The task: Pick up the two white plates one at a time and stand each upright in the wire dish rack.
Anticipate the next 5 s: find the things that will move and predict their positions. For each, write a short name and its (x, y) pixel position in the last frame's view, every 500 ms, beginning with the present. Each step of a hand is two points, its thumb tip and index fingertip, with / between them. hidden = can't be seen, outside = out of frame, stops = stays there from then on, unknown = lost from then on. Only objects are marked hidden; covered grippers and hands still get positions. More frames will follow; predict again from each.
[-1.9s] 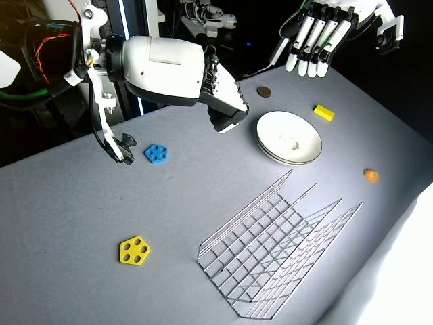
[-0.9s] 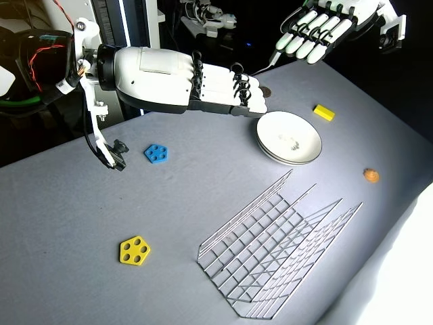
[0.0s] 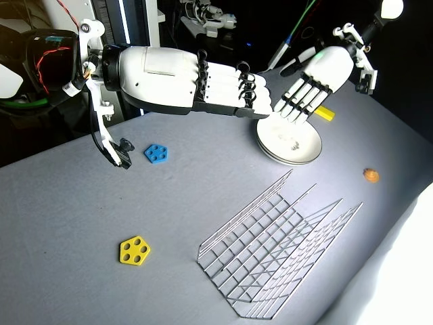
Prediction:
white plate: (289, 137) (289, 137) (289, 137) (289, 137) (288, 137) (284, 138) (279, 140) stops
left robot hand: (210, 98)/(265, 89) (210, 97)/(267, 88) (212, 91)/(270, 77) (212, 91)/(270, 78) (212, 96)/(268, 82) (207, 111)/(267, 91) (211, 126)/(278, 101) (231, 140)/(289, 121) (243, 144)/(291, 123) (253, 148)/(290, 130) (259, 147)/(288, 132)
right robot hand: (282, 74)/(276, 110) (281, 83)/(275, 119) (286, 87)/(282, 125) (287, 89)/(284, 127) (287, 89)/(284, 128) (280, 91)/(277, 130) (271, 93)/(267, 132) (268, 94)/(267, 133) stops

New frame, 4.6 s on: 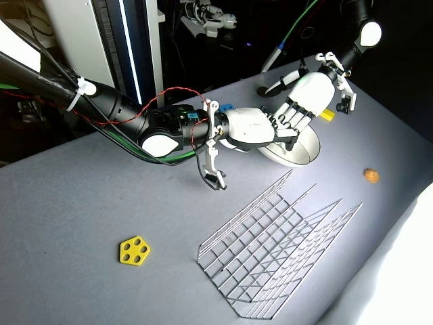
white plate: (279, 140) (280, 139) (281, 139) (279, 137) (276, 135) (274, 127) (275, 107) (273, 103) (275, 109) (275, 123) (273, 146)
left robot hand: (255, 149)/(290, 131) (260, 146)/(288, 132) (265, 144)/(286, 133) (263, 141)/(285, 131) (261, 137)/(282, 126) (262, 125)/(285, 115) (263, 102)/(289, 93) (263, 88)/(287, 84) (265, 84)/(290, 81) (266, 93)/(295, 91) (267, 112)/(298, 111)
right robot hand: (265, 93)/(266, 133) (266, 93)/(268, 131) (267, 93)/(271, 129) (281, 88)/(286, 126) (293, 82)/(302, 123) (304, 77)/(318, 117) (306, 75)/(323, 115) (302, 77)/(317, 117) (300, 77)/(308, 122) (298, 79)/(303, 124) (294, 83)/(303, 124)

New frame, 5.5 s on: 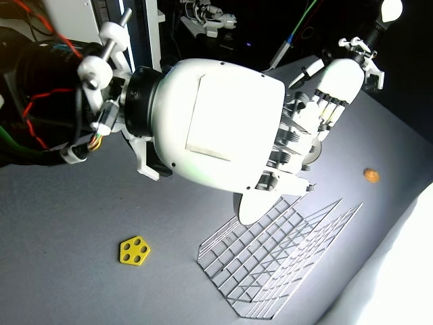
white plate: (271, 169) (279, 181) (287, 193) (296, 205) (296, 228) (291, 235) (288, 240) (285, 244) (283, 245) stops
left robot hand: (268, 132)/(301, 131) (276, 143)/(313, 150) (283, 155)/(326, 169) (291, 166)/(338, 188) (297, 189)/(335, 214) (294, 200)/(323, 220) (292, 206)/(318, 223) (288, 210)/(313, 228) (287, 211)/(312, 228) (288, 211)/(317, 231) (296, 204)/(342, 238)
right robot hand: (290, 87)/(302, 125) (291, 89)/(301, 127) (291, 90)/(300, 130) (292, 92)/(298, 133) (292, 93)/(299, 133) (293, 93)/(301, 134) (293, 93)/(302, 134) (291, 92)/(299, 134) (291, 92)/(299, 133) (291, 92)/(297, 133) (294, 94)/(302, 134)

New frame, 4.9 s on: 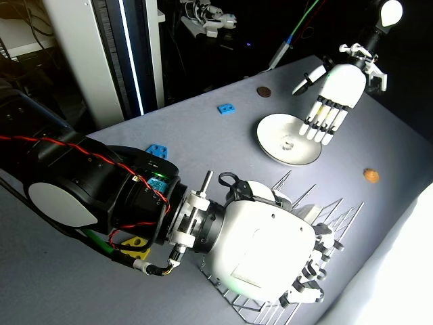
white plate: (289, 139) (289, 139) (289, 139) (296, 137) (299, 135) (300, 135) (301, 136) (301, 136) (299, 137) (295, 139) (286, 137)
left robot hand: (291, 207)/(334, 236) (309, 189)/(372, 226) (308, 144)/(397, 146) (262, 133)/(350, 110) (248, 131)/(319, 112) (258, 135)/(320, 117) (267, 140)/(320, 122) (273, 145)/(317, 130) (277, 148)/(313, 134) (276, 146)/(306, 135) (270, 140)/(296, 131)
right robot hand: (294, 94)/(301, 134) (297, 93)/(303, 134) (298, 90)/(301, 133) (292, 93)/(301, 137) (290, 95)/(301, 138) (290, 96)/(301, 138) (290, 96)/(301, 138) (290, 97)/(302, 138) (290, 97)/(302, 138) (291, 97)/(303, 137) (297, 95)/(310, 137)

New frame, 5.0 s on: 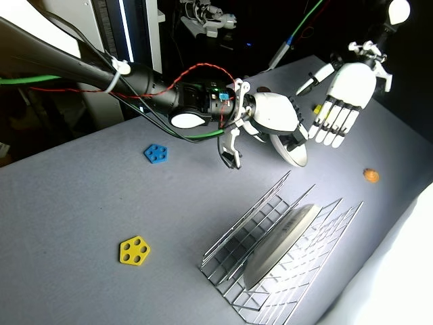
white plate: (282, 247) (282, 247) (282, 247) (282, 247) (282, 247) (282, 247) (282, 247) (282, 247) (282, 247) (286, 249) (288, 253)
white plate: (286, 137) (279, 131) (275, 124) (280, 124) (280, 142) (280, 159) (280, 180) (282, 187) (284, 191) (285, 196) (281, 202)
left robot hand: (270, 140)/(296, 131) (268, 128)/(295, 121) (268, 114)/(293, 113) (271, 106)/(299, 107) (276, 117)/(305, 119) (276, 132)/(309, 134) (275, 152)/(307, 152) (277, 160)/(307, 159) (280, 166)/(311, 167) (282, 172)/(313, 174) (278, 179)/(307, 182)
right robot hand: (297, 95)/(310, 137) (301, 87)/(315, 132) stops

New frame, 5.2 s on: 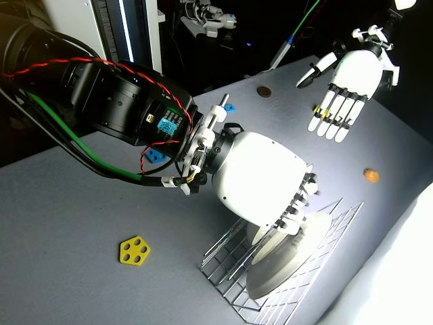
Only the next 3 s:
white plate: (289, 255) (290, 255) (291, 255) (283, 248) stops
left robot hand: (276, 182)/(304, 186) (277, 177)/(318, 187) (279, 172)/(332, 189) (288, 152)/(371, 183) (280, 138)/(362, 154) (258, 138)/(318, 152) (241, 148)/(270, 157)
right robot hand: (298, 87)/(311, 130) (297, 87)/(310, 130) (297, 87)/(310, 130) (297, 86)/(310, 129) (296, 84)/(310, 125) (291, 77)/(304, 106) (297, 82)/(305, 96)

